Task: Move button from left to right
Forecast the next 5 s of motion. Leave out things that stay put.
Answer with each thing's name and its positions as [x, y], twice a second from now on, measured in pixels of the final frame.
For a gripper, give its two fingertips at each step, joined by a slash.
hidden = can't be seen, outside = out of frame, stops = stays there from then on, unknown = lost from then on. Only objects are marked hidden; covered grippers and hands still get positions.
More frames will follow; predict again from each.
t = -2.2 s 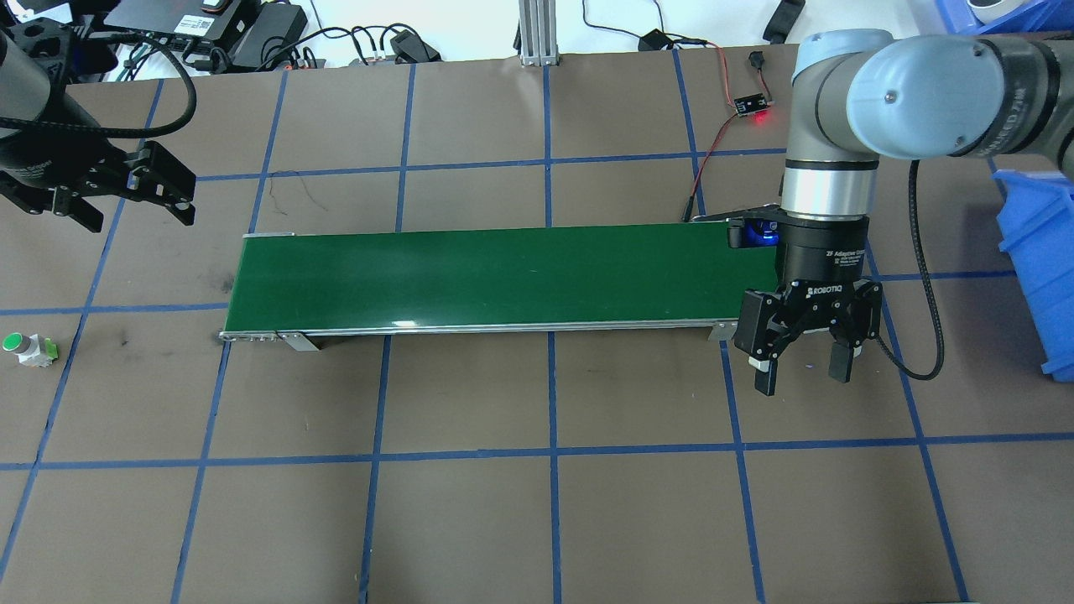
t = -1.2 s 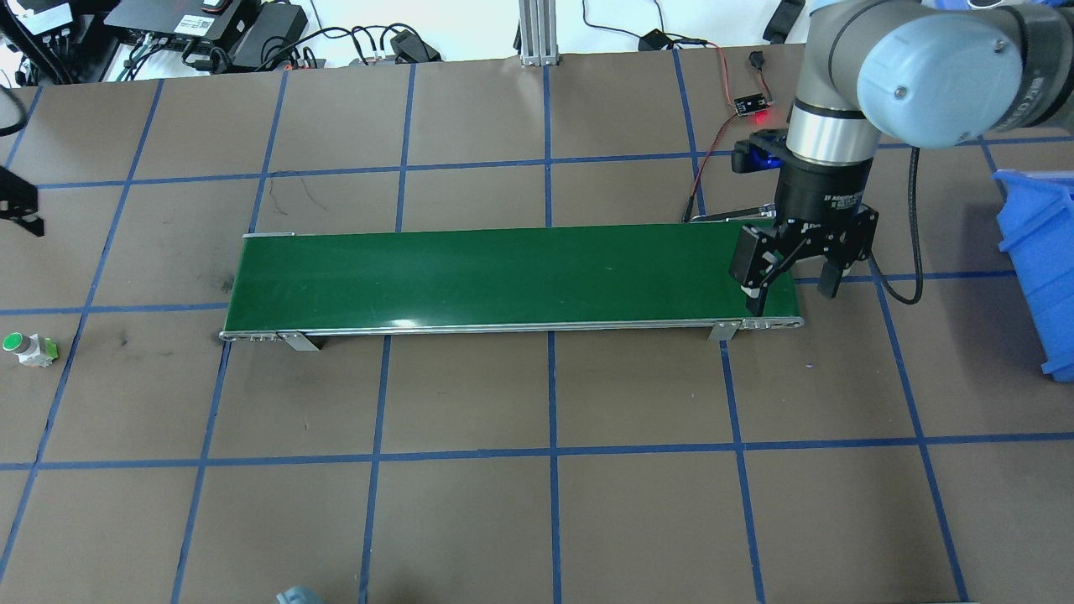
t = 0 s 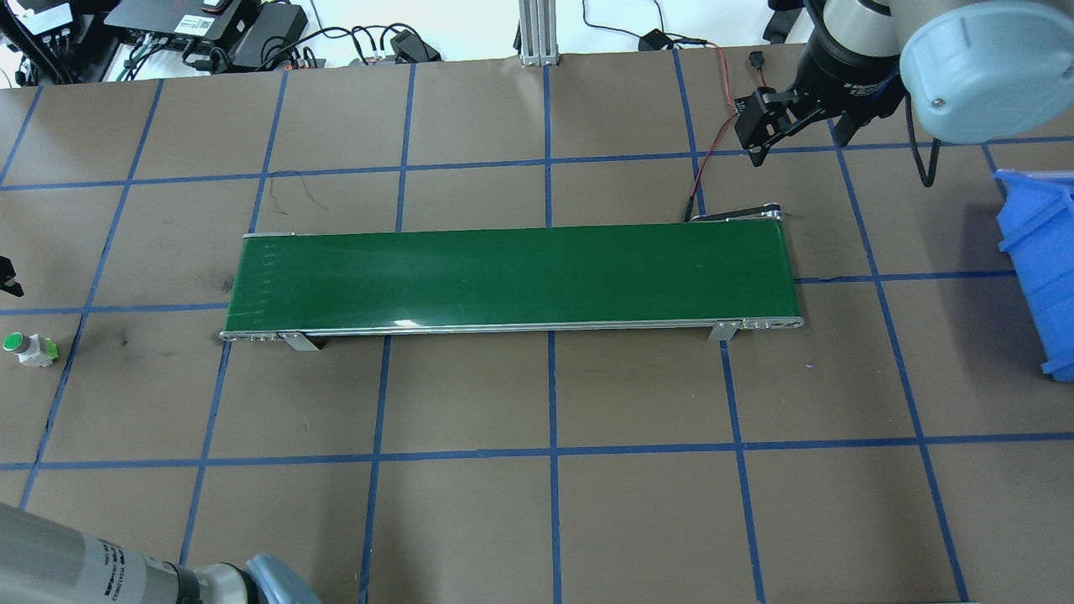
green-capped push button: [32, 349] [32, 349] [32, 349] [20, 349] [17, 317] [102, 275] [190, 248] [233, 254] [242, 262] [246, 264] [254, 267]
robot's left gripper: outside/[11, 290] outside/[47, 314] [36, 352]/[36, 352] [31, 364]/[31, 364] [18, 335]/[18, 335] [114, 273]/[114, 273] [215, 256]/[215, 256] [247, 265]/[247, 265] [253, 272]/[253, 272] [248, 276]/[263, 273] [234, 280]/[278, 270]
robot's right gripper: [757, 157]/[836, 140] [760, 141]/[845, 132] [766, 130]/[854, 123] [773, 122]/[865, 113] [772, 127]/[864, 118] [774, 126]/[866, 117] [774, 120]/[867, 111] [781, 121]/[876, 108] [788, 143]/[885, 130] [785, 163]/[881, 150] [783, 166]/[877, 154]

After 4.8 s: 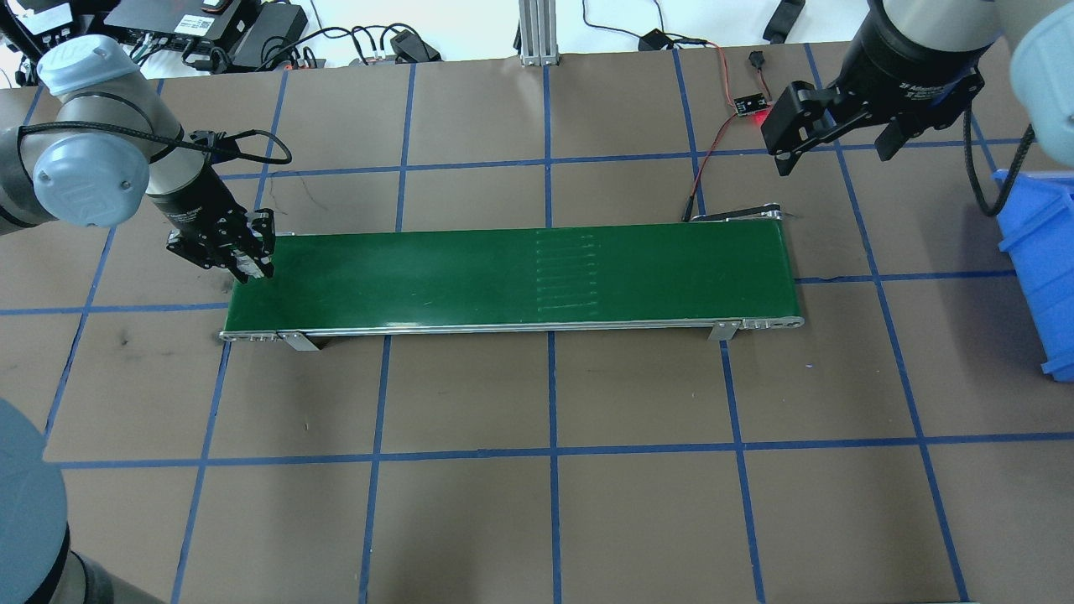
green-capped push button: [248, 265] [263, 268] [302, 266] [347, 264] [386, 263] [428, 261] [463, 260] [495, 260] [543, 258] [582, 257] [620, 256]
robot's left gripper: [236, 279]/[274, 270] [233, 266]/[295, 253] [244, 226]/[312, 214] [189, 213]/[268, 209] [160, 200]/[243, 199] [95, 168]/[189, 175] [72, 159]/[172, 169] [60, 156]/[163, 166] [22, 152]/[132, 167] [29, 167]/[136, 180] [79, 180]/[177, 180]
robot's right gripper: [783, 166]/[877, 153] [783, 167]/[877, 154] [782, 169]/[875, 156] [767, 173]/[855, 162] [733, 187]/[808, 181] [705, 203]/[774, 201] [698, 206]/[766, 215] [699, 207]/[767, 217] [698, 206]/[765, 216] [695, 204]/[763, 220] [671, 209]/[738, 224]

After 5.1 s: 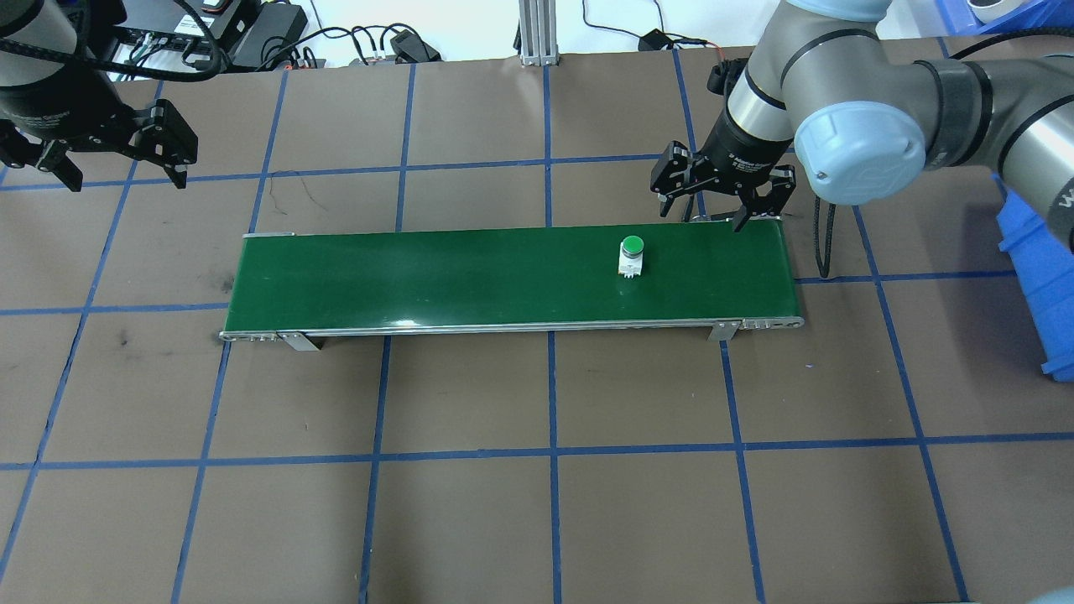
green-capped push button: [631, 255] [669, 254] [710, 253] [746, 243] [855, 185] [1030, 166] hidden hidden hidden hidden hidden
robot's left gripper: [81, 184]/[180, 182] [84, 194]/[182, 191] [74, 195]/[174, 191] [68, 194]/[169, 190] [57, 187]/[160, 183] [57, 188]/[161, 182] [73, 203]/[174, 197] [78, 204]/[178, 198] [82, 206]/[181, 201] [85, 210]/[183, 205] [91, 202]/[187, 197]
robot's right gripper: [665, 211]/[730, 226] [659, 224]/[715, 236] [696, 245]/[714, 247] [736, 237]/[743, 237] [850, 176]/[855, 176] [1067, 160]/outside outside outside outside outside outside

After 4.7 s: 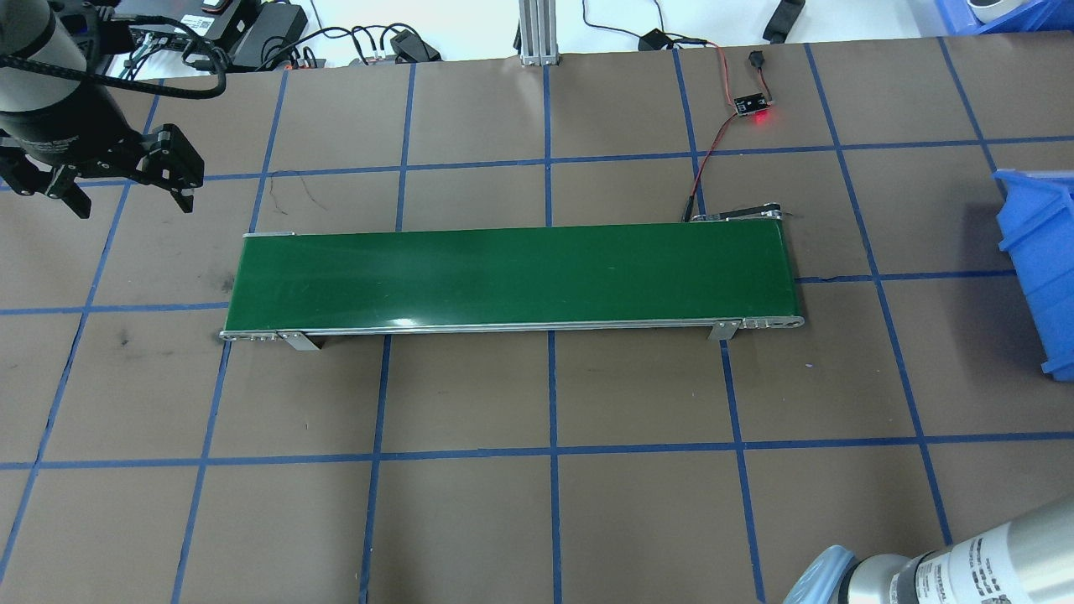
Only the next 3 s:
robot's left gripper: [88, 210]/[185, 206] [100, 198]/[195, 194] [139, 195]/[230, 187] stops
robot's right gripper: outside outside [773, 138]/[858, 110] [702, 182]/[795, 150] [703, 183]/[796, 151] [701, 177]/[795, 155] [751, 161]/[844, 151]

